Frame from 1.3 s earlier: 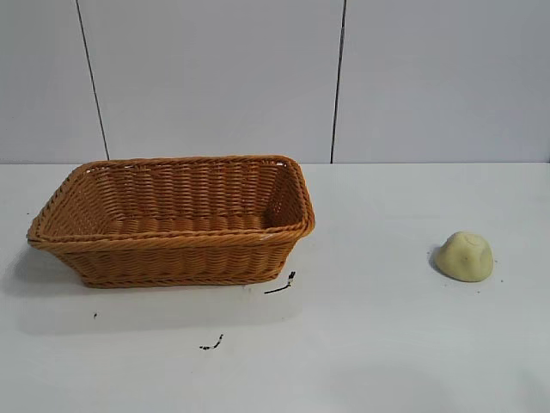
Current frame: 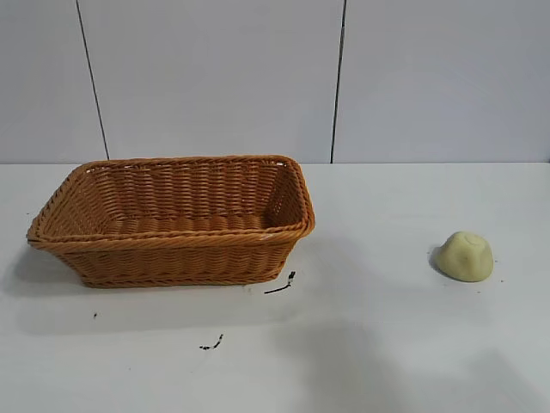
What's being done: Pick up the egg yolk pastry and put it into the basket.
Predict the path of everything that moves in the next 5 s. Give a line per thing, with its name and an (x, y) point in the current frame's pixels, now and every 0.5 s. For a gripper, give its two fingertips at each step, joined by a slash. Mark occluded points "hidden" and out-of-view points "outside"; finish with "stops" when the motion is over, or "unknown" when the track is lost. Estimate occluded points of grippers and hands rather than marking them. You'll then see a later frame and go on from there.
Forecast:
pale yellow egg yolk pastry: (465, 256) (465, 256) (465, 256) (465, 256) (465, 256) (468, 250) (471, 181) (420, 79) (307, 90) (202, 180) (191, 217)
black robot gripper: outside outside outside (447, 219)/(529, 208) (429, 260)/(502, 254) (448, 259)/(496, 250) (460, 194)/(494, 182) (409, 92)/(442, 78) (297, 103)/(327, 89) (194, 194)/(219, 180) (171, 201)/(225, 181)

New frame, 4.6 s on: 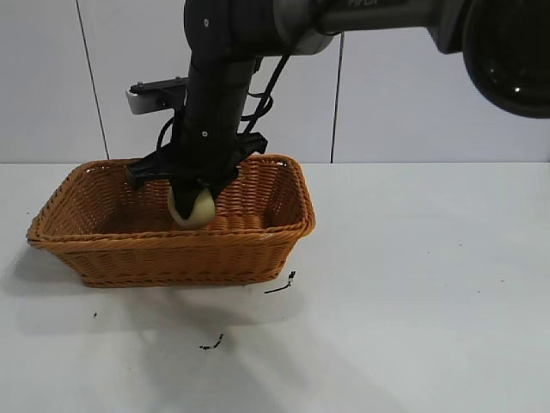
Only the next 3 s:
pale yellow egg yolk pastry: (191, 205) (191, 222) stops
black robot gripper: (185, 219)/(209, 204) (166, 194)/(232, 172) (264, 138)/(334, 126) (399, 121)/(471, 118) (444, 72)/(525, 73) outside outside

